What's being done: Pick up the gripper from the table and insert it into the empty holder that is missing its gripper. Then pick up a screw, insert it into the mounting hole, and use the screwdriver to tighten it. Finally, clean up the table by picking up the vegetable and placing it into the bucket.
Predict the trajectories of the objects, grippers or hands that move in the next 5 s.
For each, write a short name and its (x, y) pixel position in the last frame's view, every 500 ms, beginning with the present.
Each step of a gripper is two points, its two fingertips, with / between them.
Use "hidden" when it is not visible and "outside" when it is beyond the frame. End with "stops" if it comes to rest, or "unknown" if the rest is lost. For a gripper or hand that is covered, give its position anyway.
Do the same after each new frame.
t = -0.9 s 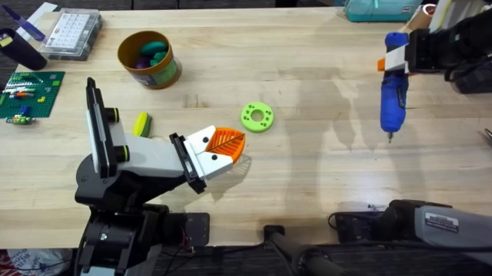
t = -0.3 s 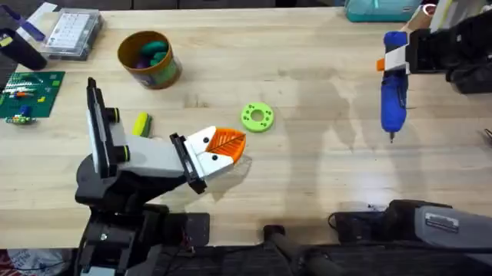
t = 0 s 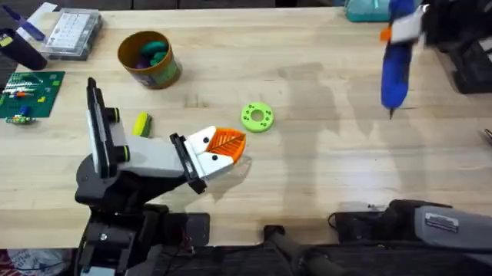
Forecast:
blue electric screwdriver: (397, 54) (405, 26) (373, 8) (289, 3) (233, 12) (196, 32) (168, 49) (165, 59) (164, 62) (165, 66) (165, 68)
right gripper: (381, 34)/(386, 41) outside outside outside outside (152, 2)/(158, 0) (112, 19)/(123, 2) (122, 46)/(135, 20) (131, 59)/(142, 33) (138, 71)/(149, 44) (140, 74)/(151, 48)

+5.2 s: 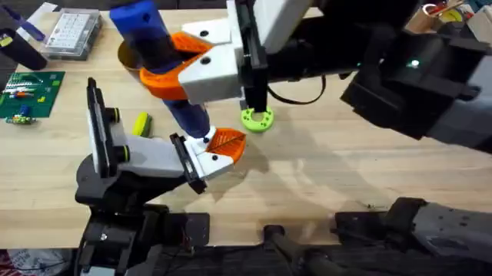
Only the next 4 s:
blue electric screwdriver: (165, 68) (166, 70) (167, 71) (159, 58) (190, 33) (257, 16) (309, 15) (304, 40) (303, 46)
right gripper: (141, 74)/(151, 48) (141, 76)/(151, 51) (143, 77)/(153, 52) (119, 43)/(130, 23) outside outside (275, 11)/(282, 7) (287, 48)/(294, 35) (286, 54)/(294, 40)

